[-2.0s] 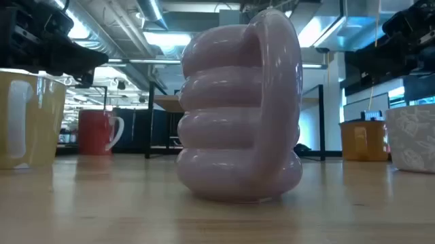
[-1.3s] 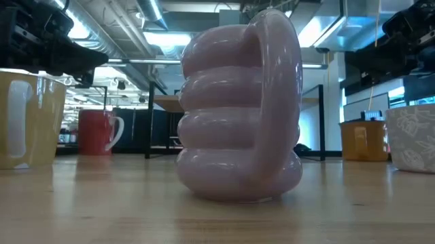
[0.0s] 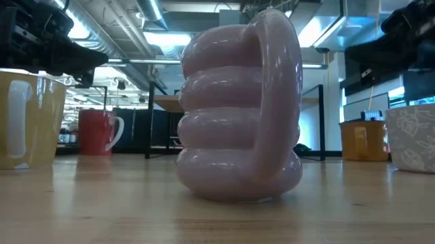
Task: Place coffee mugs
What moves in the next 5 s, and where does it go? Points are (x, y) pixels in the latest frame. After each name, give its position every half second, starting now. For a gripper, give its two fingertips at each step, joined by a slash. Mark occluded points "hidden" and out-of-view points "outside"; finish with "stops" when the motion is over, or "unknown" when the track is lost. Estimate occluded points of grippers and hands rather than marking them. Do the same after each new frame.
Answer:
robot's left gripper: (106, 59)/(106, 59) (106, 59)/(106, 59) (108, 12)/(108, 12) (108, 6)/(108, 6) stops
robot's right gripper: (348, 49)/(348, 49) (339, 37)/(339, 37) (336, 43)/(336, 43) (326, 39)/(326, 39) (280, 40)/(280, 40) (252, 77)/(253, 85) (255, 116)/(255, 127) (236, 116)/(236, 125) (225, 125)/(224, 131) (212, 127)/(212, 129) (212, 119)/(212, 119)

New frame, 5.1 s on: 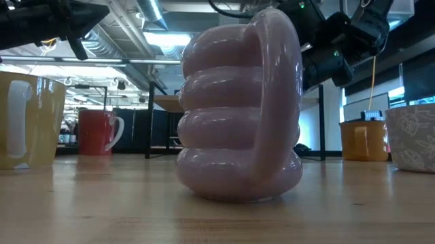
robot's left gripper: (108, 8)/(108, 8) (109, 12)/(109, 12) (109, 12)/(109, 12) (109, 12)/(109, 12) (109, 13)/(109, 13) (110, 14)/(110, 14) (110, 14)/(110, 14) stops
robot's right gripper: (214, 114)/(214, 114) (233, 58)/(233, 59) (256, 21)/(256, 22) (264, 44)/(264, 45) (273, 64)/(273, 64) (276, 77)/(276, 77) (277, 81)/(277, 82) (277, 82)/(277, 83) (279, 84)/(279, 87) (287, 79)/(287, 83) (300, 63)/(300, 67)

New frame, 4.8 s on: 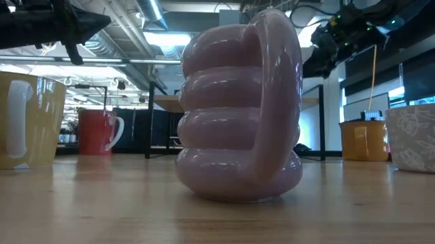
robot's left gripper: (110, 18)/(110, 18) (106, 11)/(106, 11) (107, 9)/(106, 5) (119, 8)/outside (130, 4)/outside (137, 19)/(134, 9) (143, 13)/(140, 2) outside outside outside outside
robot's right gripper: (295, 73)/(295, 77) (300, 44)/(300, 50) (291, 9)/(289, 19) outside outside/(292, 9) (336, 53)/(338, 66) (299, 14)/(298, 33) outside outside outside outside

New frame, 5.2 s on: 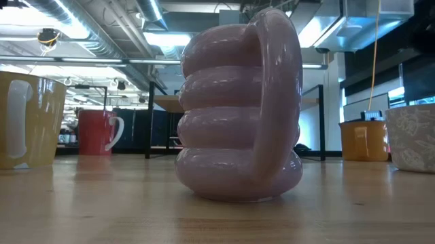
lilac ribbed mug: (240, 110) (240, 110) (239, 109) (229, 91) (218, 73) (207, 54) (209, 12) (214, 16) (227, 31) (240, 56) (247, 76)
robot's right gripper: outside outside/(288, 73) outside/(228, 76) (220, 56)/(219, 68) (236, 33)/(232, 49) outside outside outside (222, 13)/(223, 15) (236, 40)/(236, 41) (244, 64)/(244, 65)

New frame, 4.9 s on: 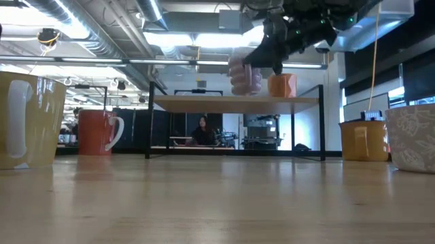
lilac ribbed mug: (245, 75) (252, 80) (252, 82) stops
robot's right gripper: (243, 62)/(243, 63) (250, 75)/(251, 76) (246, 70)/(246, 71) (243, 75)/(244, 76) (243, 76)/(245, 79) (245, 82)/(248, 86) (252, 68)/(255, 74) (264, 48)/(267, 52) (266, 55)/(271, 58) (261, 70)/(266, 72) (261, 72)/(266, 72)

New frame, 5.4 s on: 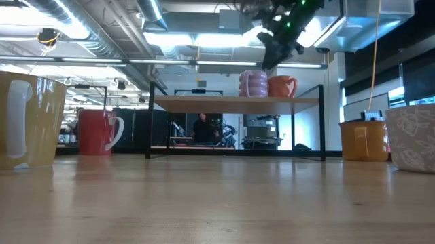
robot's right gripper: (261, 66)/(266, 67) (233, 51)/(237, 54) (237, 68)/(241, 69) (243, 74)/(247, 74) (242, 74)/(246, 74) (234, 47)/(239, 49) (241, 57)/(248, 62) (242, 65)/(251, 70) (242, 76)/(249, 78) (247, 79)/(251, 81) (249, 80)/(250, 80)

